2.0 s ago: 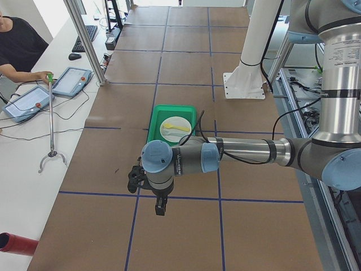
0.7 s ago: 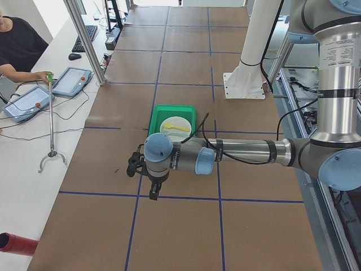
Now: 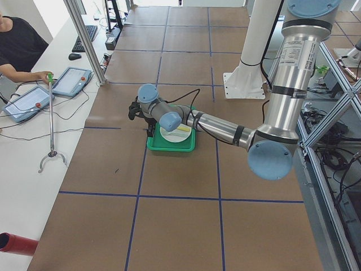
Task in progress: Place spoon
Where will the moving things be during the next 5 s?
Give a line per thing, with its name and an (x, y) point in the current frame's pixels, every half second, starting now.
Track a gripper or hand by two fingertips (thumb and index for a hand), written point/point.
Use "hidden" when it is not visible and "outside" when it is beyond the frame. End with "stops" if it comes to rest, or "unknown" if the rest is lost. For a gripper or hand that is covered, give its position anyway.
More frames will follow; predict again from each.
yellow plastic spoon: (176, 128) (176, 128) (176, 128) (176, 128) (176, 128) (176, 128) (176, 128) (176, 128) (177, 127) (178, 124) (176, 119)
black robot gripper: (151, 137)/(149, 135) (161, 133)/(158, 131) (171, 129)/(167, 127) (173, 129)/(170, 127) (174, 130)/(170, 127) (174, 131)/(170, 128) (174, 130)/(171, 127) (175, 130)/(171, 127) (175, 129)/(172, 126) (177, 125)/(173, 123) (176, 120)/(173, 118)

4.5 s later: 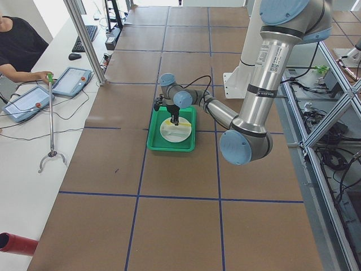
yellow plastic spoon: (178, 124) (176, 119) (175, 114) stops
black robot gripper: (177, 125)/(173, 123) (176, 120)/(173, 118) (175, 115)/(172, 113) (173, 115)/(172, 112) (172, 116)/(171, 113) (164, 139)/(164, 135) (154, 168)/(154, 164) (144, 197)/(145, 193) (148, 213)/(149, 209) (160, 221)/(161, 217) (163, 223)/(164, 219)
person's hand: (51, 73)/(50, 80) (51, 73)/(50, 80) (51, 73)/(50, 80) (51, 73)/(50, 80) (51, 73)/(50, 80) (51, 73)/(50, 79) (51, 73)/(50, 79) (51, 72)/(50, 79) (34, 54)/(34, 56) (7, 26)/(9, 20) (4, 26)/(6, 19)

